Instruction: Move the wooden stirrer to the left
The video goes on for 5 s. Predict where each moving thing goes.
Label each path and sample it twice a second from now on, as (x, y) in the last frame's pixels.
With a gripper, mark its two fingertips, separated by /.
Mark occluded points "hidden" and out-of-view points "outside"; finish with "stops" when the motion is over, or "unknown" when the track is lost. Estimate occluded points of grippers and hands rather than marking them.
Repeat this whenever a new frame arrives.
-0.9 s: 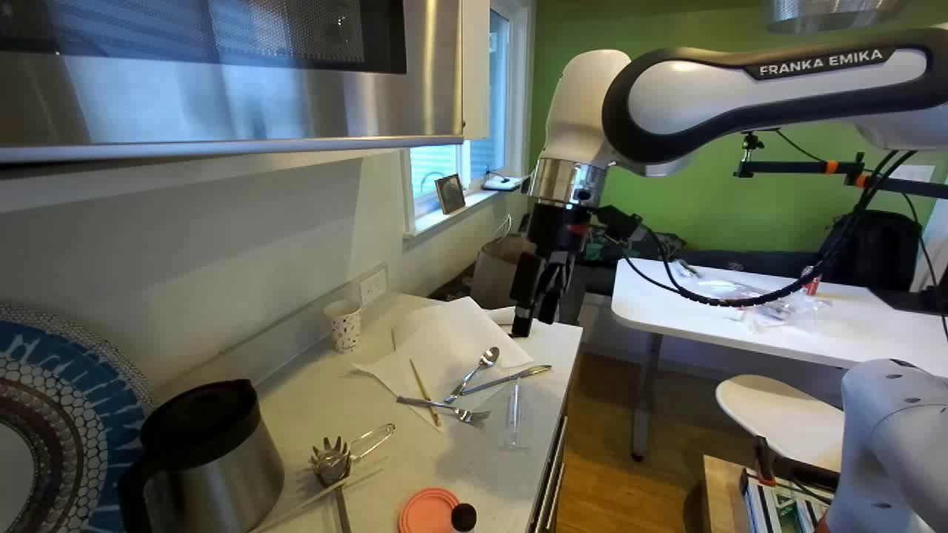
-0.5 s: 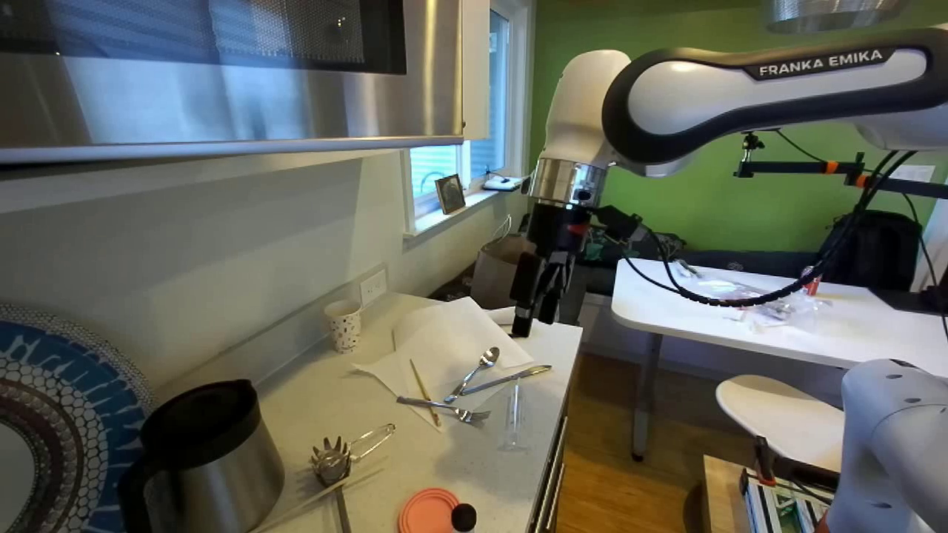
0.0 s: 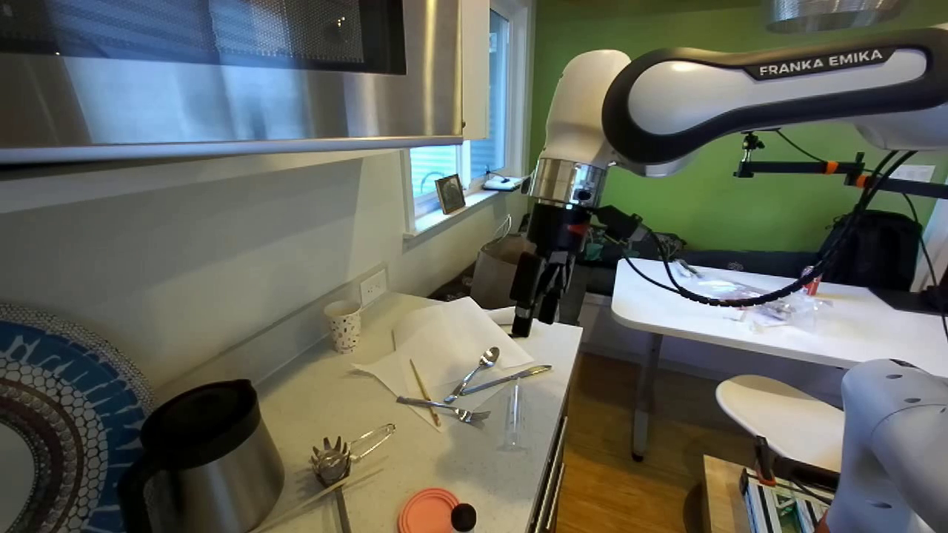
gripper: (544, 323)/(522, 335) (541, 326)/(517, 338) (531, 348)/(503, 363) (505, 353)/(471, 368) (491, 355)/(453, 370) (476, 360)/(437, 371) (476, 358)/(437, 369) (472, 372)/(434, 383) (460, 379)/(431, 387) (451, 378)/(422, 386) (441, 384)/(419, 391)

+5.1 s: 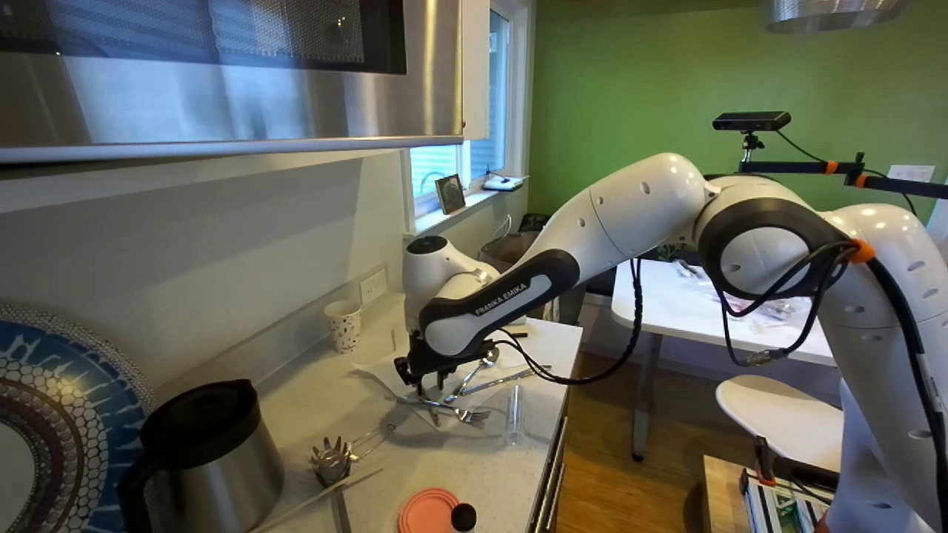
wooden stirrer: (425, 392) (429, 390) (432, 377) (435, 364) (432, 358) (413, 374) (413, 386) (414, 393) (398, 413) (388, 419) (388, 419)
gripper: (440, 385)/(419, 392) (430, 386)/(426, 387) (437, 365)/(434, 366) (439, 347)/(435, 348) (433, 348)/(429, 349) (413, 369)/(409, 370) (413, 383)/(409, 385) (426, 383)/(415, 390) (447, 371)/(418, 388) (461, 363)/(430, 382) (461, 364)/(430, 383)

